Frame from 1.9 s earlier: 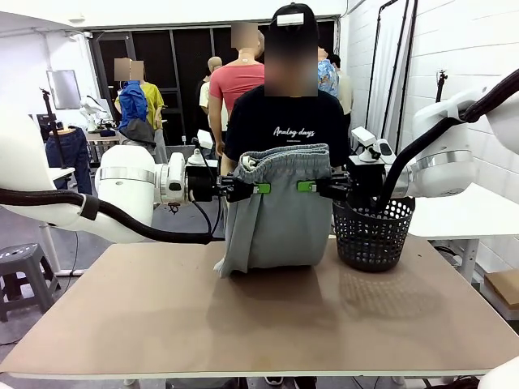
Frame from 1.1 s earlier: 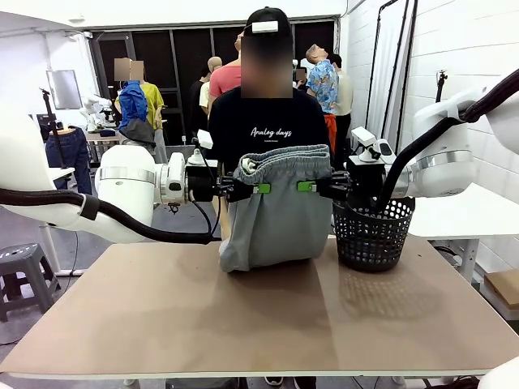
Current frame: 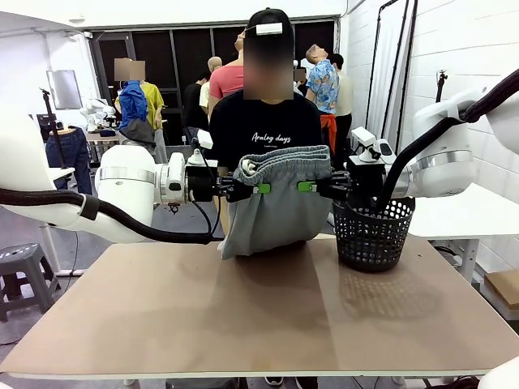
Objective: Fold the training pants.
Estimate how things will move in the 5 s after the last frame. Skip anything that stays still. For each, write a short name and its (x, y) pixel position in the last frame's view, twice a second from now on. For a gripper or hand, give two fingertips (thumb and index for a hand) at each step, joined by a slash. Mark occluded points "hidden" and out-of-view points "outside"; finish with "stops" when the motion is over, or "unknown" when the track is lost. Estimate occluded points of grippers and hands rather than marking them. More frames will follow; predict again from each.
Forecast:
gray training pants: (277, 201) (277, 200) (277, 207) (277, 210) (278, 210) stops
hand on the left: (239, 236)/(233, 245) (238, 229)/(233, 239) outside (242, 171)/(244, 177) (246, 161)/(248, 167) (246, 165)/(248, 170) (243, 168)/(246, 174) (243, 164)/(246, 169) (243, 160)/(246, 165) (243, 156)/(244, 162) (246, 148)/(250, 153)

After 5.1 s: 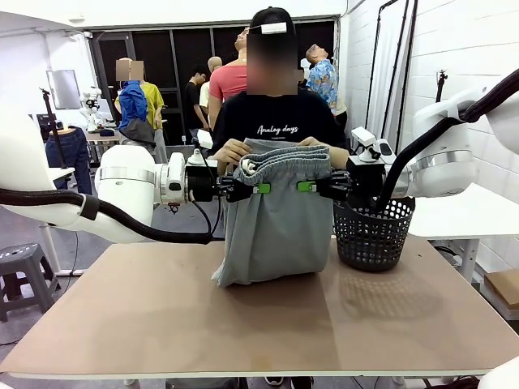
gray training pants: (277, 214) (278, 215) (278, 219) (278, 216) (278, 224) stops
hand on the left: (247, 146)/(251, 151) (246, 145)/(250, 151) (242, 151)/(246, 156) (240, 145)/(244, 153) (240, 150)/(243, 157) (241, 150)/(242, 157) (241, 150)/(242, 157) (246, 148)/(248, 154) (266, 143)/(292, 139) (273, 157)/(302, 148) (277, 160)/(301, 165)
hand on the right: (302, 148)/(298, 148) (304, 145)/(299, 148) (304, 148)/(298, 149) (309, 141)/(305, 146) (312, 145)/(308, 151) (310, 148)/(306, 155) (304, 155)/(299, 170) (299, 155)/(291, 169) (297, 154)/(289, 169) (296, 154)/(289, 169) (310, 134)/(306, 138)

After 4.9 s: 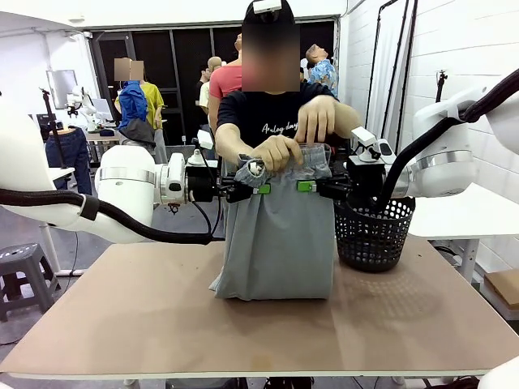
hand on the left: (277, 160)/(302, 164) (278, 160)/(293, 168) stops
hand on the right: (306, 134)/(301, 143) (328, 135)/(327, 121) outside outside outside outside outside outside outside outside outside
robot's left gripper: (270, 188)/(270, 187) (270, 188)/(270, 187) (270, 188)/(270, 187) (270, 188)/(270, 187) (270, 188)/(270, 187) (271, 189)/(270, 186) (269, 193)/(267, 183) (266, 195)/(263, 181) (262, 196)/(259, 182) (252, 199)/(247, 185) (249, 198)/(242, 183)
robot's right gripper: (297, 185)/(297, 186) (297, 185)/(297, 186) (297, 185)/(297, 186) (297, 185)/(297, 186) (297, 185)/(297, 186) (296, 184)/(298, 188) (298, 180)/(304, 192) (300, 178)/(308, 194) (302, 179)/(309, 196) (312, 178)/(316, 195) (316, 178)/(318, 194)

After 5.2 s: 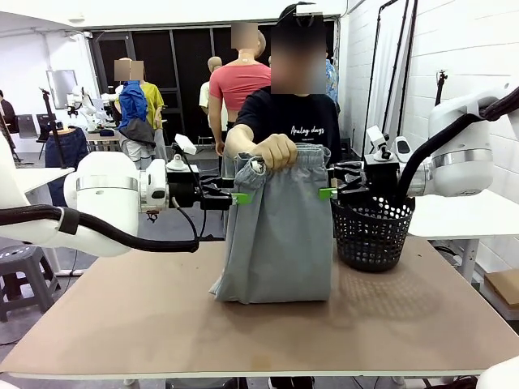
robot's left gripper: (248, 198)/(239, 183) (246, 197)/(236, 181) (242, 191)/(230, 176) (249, 198)/(241, 181) (246, 199)/(240, 182) (249, 197)/(242, 179) (254, 206)/(247, 189) (261, 205)/(254, 187) (269, 199)/(261, 184) (275, 190)/(266, 177) (278, 187)/(273, 180)
robot's right gripper: (318, 176)/(319, 192) (322, 174)/(320, 189) (323, 175)/(320, 190) (320, 172)/(318, 187) (313, 175)/(318, 187) (311, 182)/(316, 195) (306, 186)/(310, 201) (299, 188)/(303, 203) (294, 179)/(297, 194) (289, 179)/(292, 192) (287, 182)/(288, 187)

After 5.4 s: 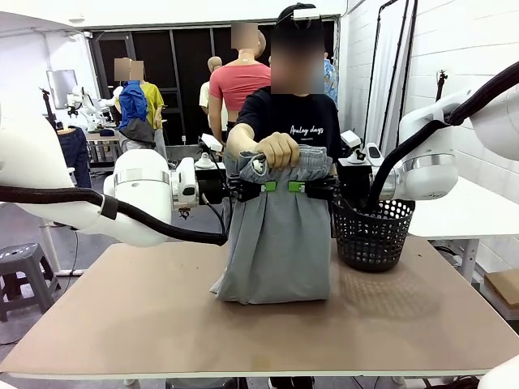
black perforated basket: (372, 230) (372, 230) (372, 230) (372, 230) (372, 230) (372, 230) (372, 230) (372, 230) (372, 230) (365, 223) (364, 207)
hand on the left: (280, 157)/(294, 165) (280, 158)/(294, 166) (283, 146)/(305, 144) outside outside outside outside outside outside outside outside

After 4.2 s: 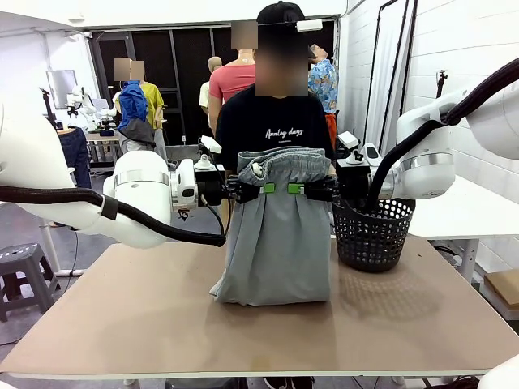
gray training pants: (278, 228) (278, 228) (275, 230) (270, 233) (268, 220) (259, 182) (262, 198) (263, 206) (261, 192) (261, 182) (263, 191)
black perforated basket: (372, 230) (361, 219) (369, 197) (383, 173) (409, 174) (417, 178) (419, 181) stops
robot's left gripper: (275, 187)/(274, 185) (275, 187)/(274, 185) (270, 190)/(269, 189) (262, 197)/(262, 196) (262, 174)/(261, 173) (256, 124)/(255, 123) (256, 144)/(255, 143) (258, 148)/(257, 146) (257, 138)/(255, 137) (254, 119)/(253, 118) (256, 141)/(255, 140)
robot's right gripper: (286, 187)/(287, 188) (286, 187)/(287, 188) (283, 190)/(284, 191) (278, 197)/(279, 198) (276, 174)/(276, 175) (268, 126)/(268, 128) (268, 147)/(268, 149) (268, 152)/(269, 154) (265, 138)/(265, 140) (262, 121)/(262, 123) (261, 143)/(261, 145)

